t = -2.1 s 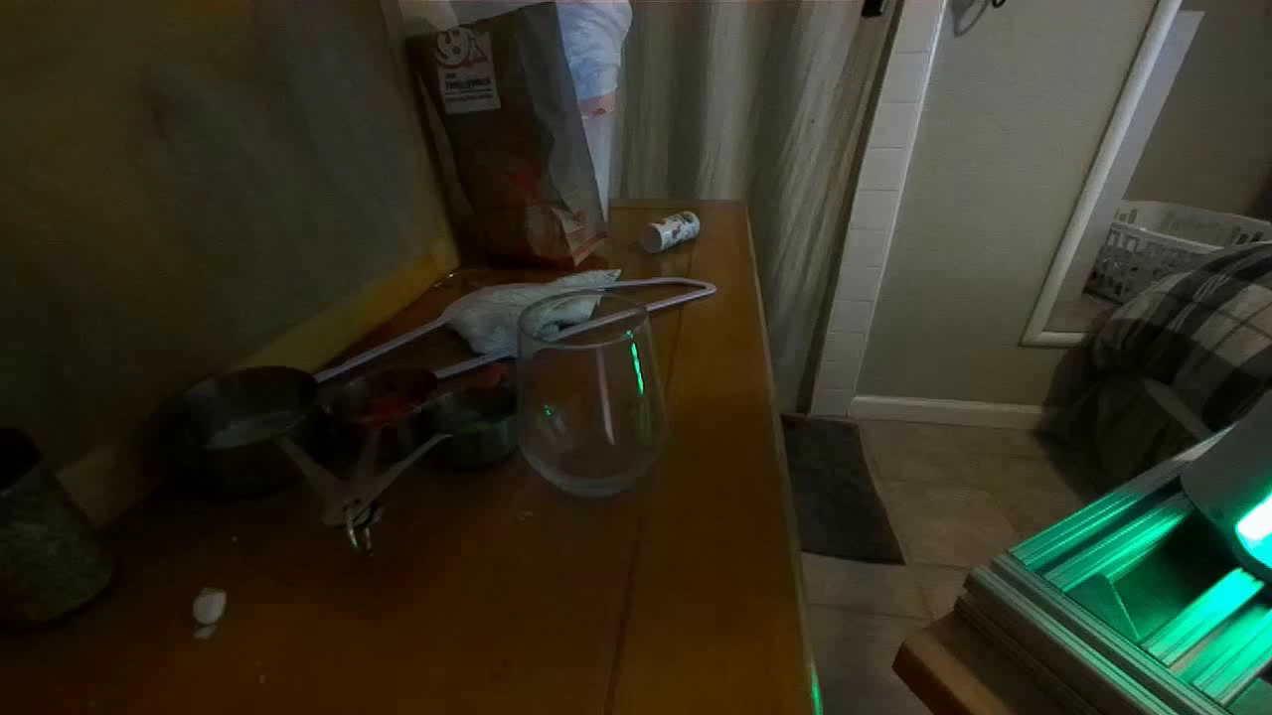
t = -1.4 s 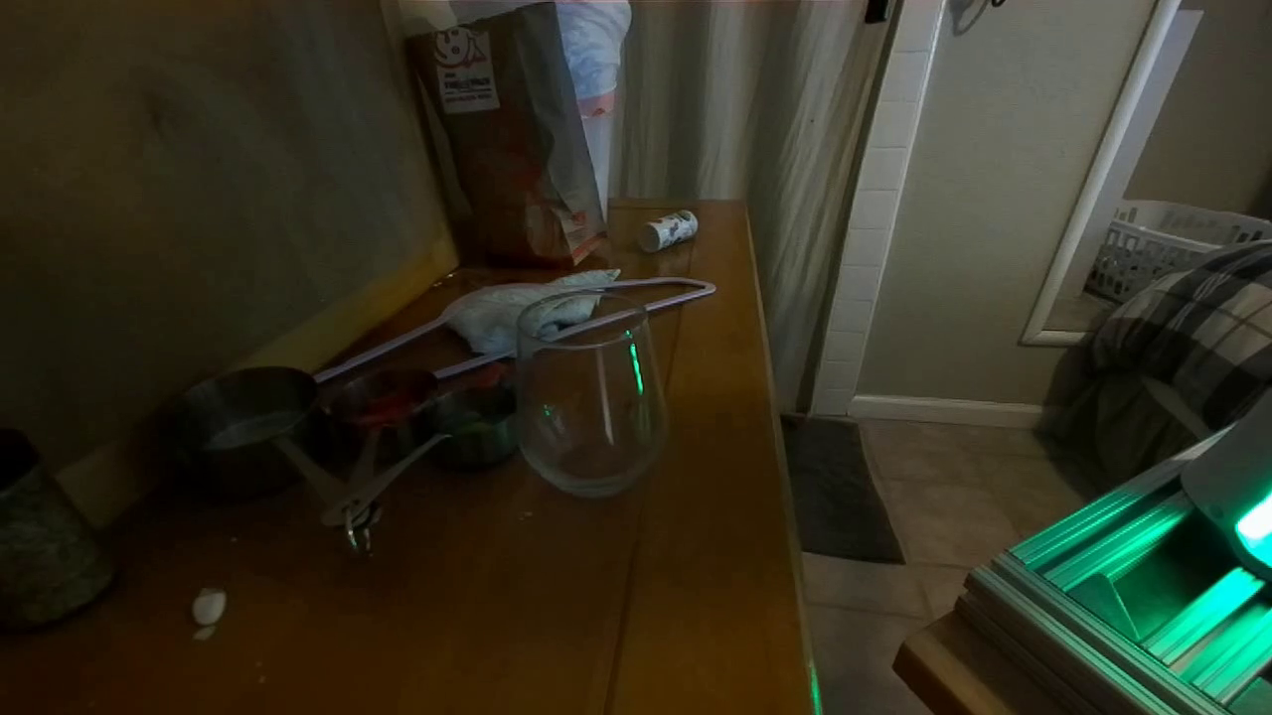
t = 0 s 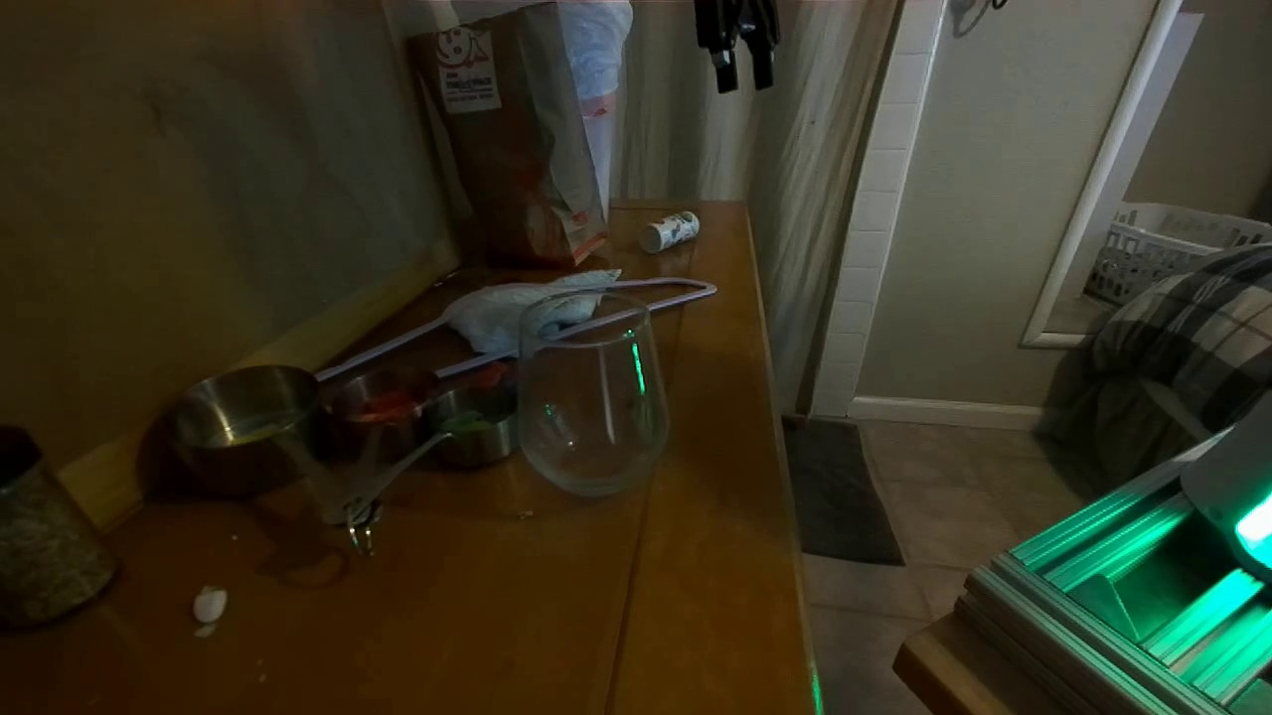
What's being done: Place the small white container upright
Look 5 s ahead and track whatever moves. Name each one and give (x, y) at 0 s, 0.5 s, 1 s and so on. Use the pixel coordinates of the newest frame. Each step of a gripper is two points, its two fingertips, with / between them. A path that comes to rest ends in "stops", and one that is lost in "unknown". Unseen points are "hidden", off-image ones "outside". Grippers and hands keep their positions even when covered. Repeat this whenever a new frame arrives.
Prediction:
gripper: (766, 85)/(732, 90) (724, 110)/(714, 113) (692, 139)/(694, 143) (711, 131)/(720, 142) (686, 154)/(708, 169) (667, 185)/(697, 204) (664, 200)/(698, 220) (653, 209)/(686, 230) (651, 225)/(675, 241) stops

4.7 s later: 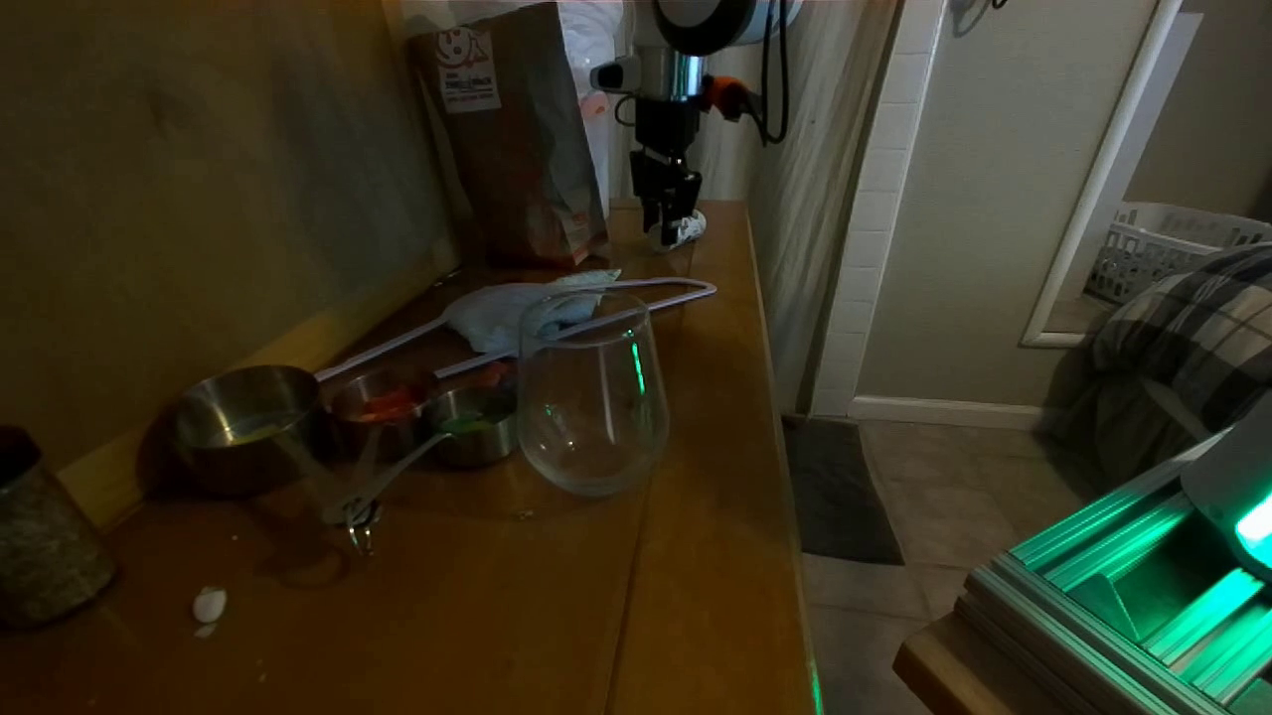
small white container: (678, 232) (683, 229) (691, 199) (699, 167) (692, 139) (705, 163) (710, 174) (710, 162) (713, 166) (718, 186) (719, 191)
gripper: (652, 230)/(668, 241) (656, 228)/(671, 240) (662, 198)/(674, 209) (670, 152)/(674, 160) (673, 116)/(670, 119) (696, 137)/(690, 135) (699, 150)/(694, 147) (702, 133)/(698, 126) (711, 139)/(709, 130) (717, 164)/(714, 157) (721, 168)/(718, 160)

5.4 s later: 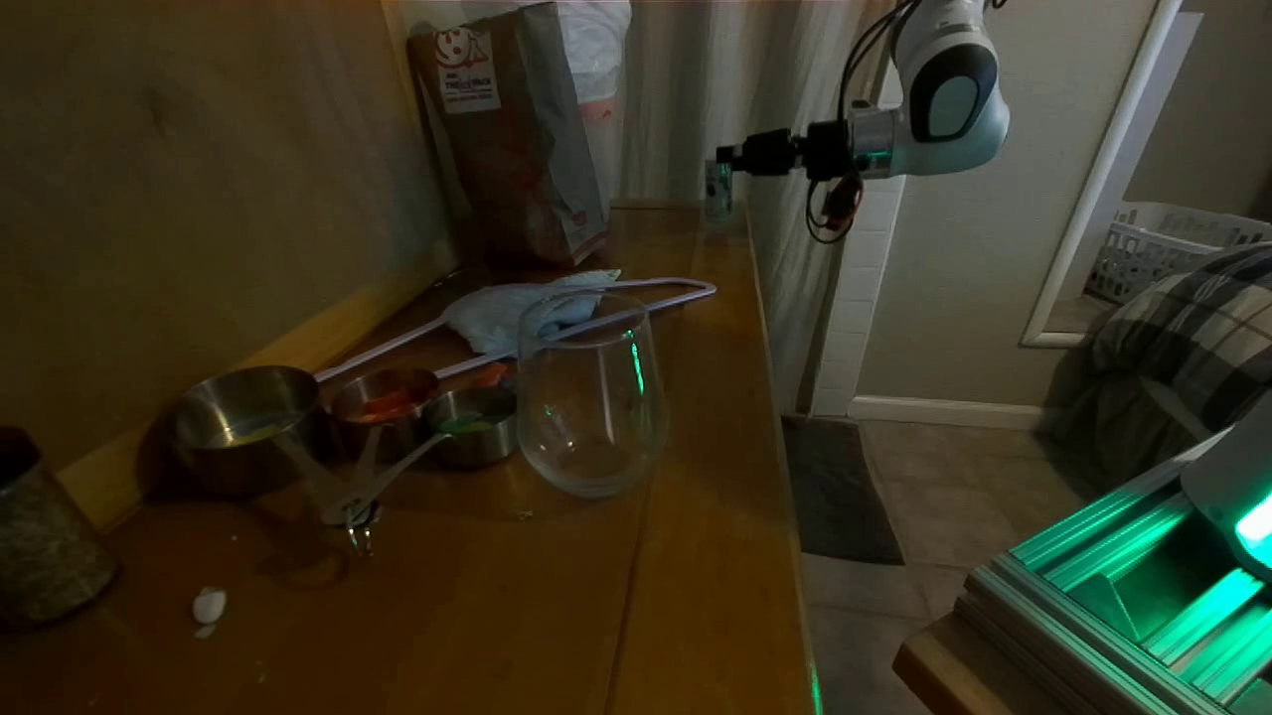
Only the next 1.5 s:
gripper: (720, 168)/(717, 159) (728, 168)/(724, 152) (735, 148)/(731, 131) (759, 89)/(757, 68)

